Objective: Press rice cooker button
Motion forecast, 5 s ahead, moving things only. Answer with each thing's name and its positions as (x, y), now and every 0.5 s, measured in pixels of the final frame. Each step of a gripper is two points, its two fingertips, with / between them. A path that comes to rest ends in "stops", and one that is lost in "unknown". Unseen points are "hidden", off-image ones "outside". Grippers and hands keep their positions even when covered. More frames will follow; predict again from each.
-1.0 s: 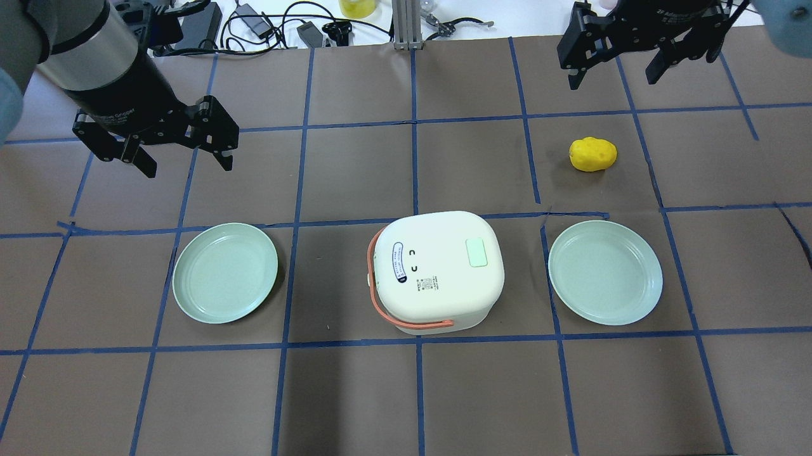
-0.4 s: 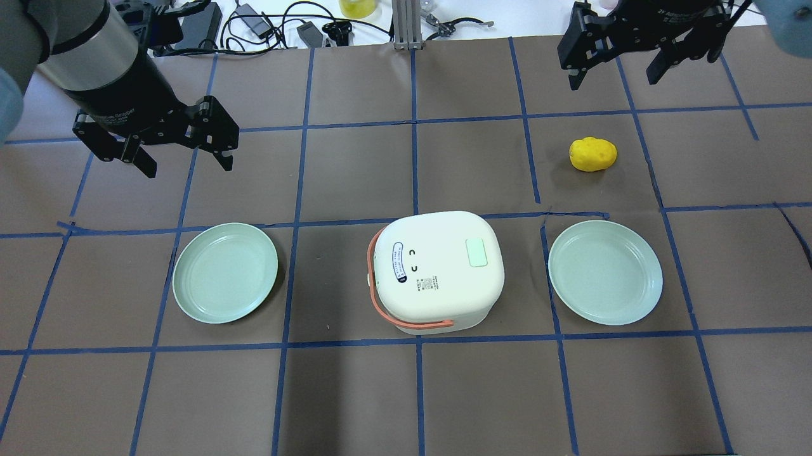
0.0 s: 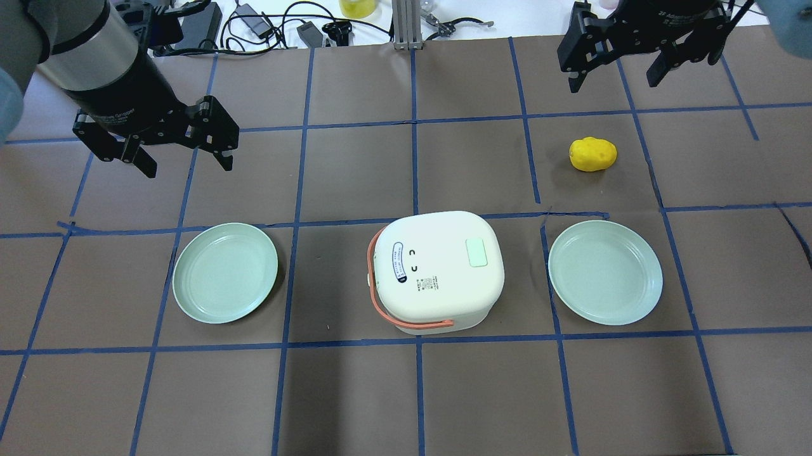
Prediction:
white rice cooker lid: (439, 265) (439, 265) (439, 265) (439, 265) (439, 265) (439, 265) (439, 265) (439, 264) (440, 264) (432, 259) (410, 246)
robot's right gripper: (576, 85)/(649, 80) (563, 94)/(635, 89) (495, 139)/(557, 137) (476, 204)/(506, 202) (479, 247)/(479, 247) (476, 259)/(476, 259) (476, 259)/(476, 259) (475, 258)/(475, 258) (475, 256)/(475, 256) (462, 231)/(487, 229) (483, 155)/(551, 154)

